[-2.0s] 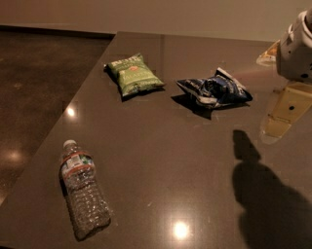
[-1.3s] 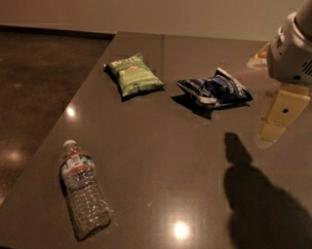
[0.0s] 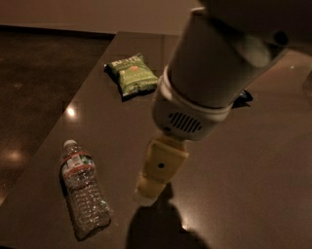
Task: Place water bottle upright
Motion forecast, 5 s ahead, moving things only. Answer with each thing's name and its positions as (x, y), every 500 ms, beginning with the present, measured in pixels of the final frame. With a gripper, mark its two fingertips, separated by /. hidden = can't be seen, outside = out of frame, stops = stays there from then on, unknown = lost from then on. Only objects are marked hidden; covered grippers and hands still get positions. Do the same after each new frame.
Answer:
clear plastic water bottle: (83, 187) (83, 187) (83, 187) (83, 187) (83, 187) (83, 187) (83, 187) (87, 183) (92, 169) (98, 150) (105, 131)
robot gripper: (143, 202)/(159, 111) (104, 208)/(141, 119) (65, 215)/(124, 127) (40, 215)/(112, 132) (44, 201)/(115, 130) (49, 192)/(120, 129) (55, 194)/(124, 135) (62, 193)/(121, 142) (72, 181)/(118, 139) (84, 163)/(116, 132) (97, 146)/(113, 125)

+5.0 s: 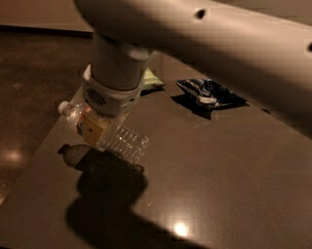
clear plastic water bottle: (105, 131) (108, 118) (112, 105) (119, 96) (131, 98) (142, 101) (153, 107) (159, 111) (161, 115) (164, 118) (166, 121)
robot gripper: (97, 146)/(113, 125) (100, 133)/(116, 111) (103, 120)/(118, 97) (110, 112)/(125, 88) (124, 115)/(138, 89) (137, 120)/(149, 91) (147, 126)/(159, 99) (151, 129)/(164, 103) (154, 131)/(166, 105) (156, 133)/(169, 108) (158, 135)/(172, 111)

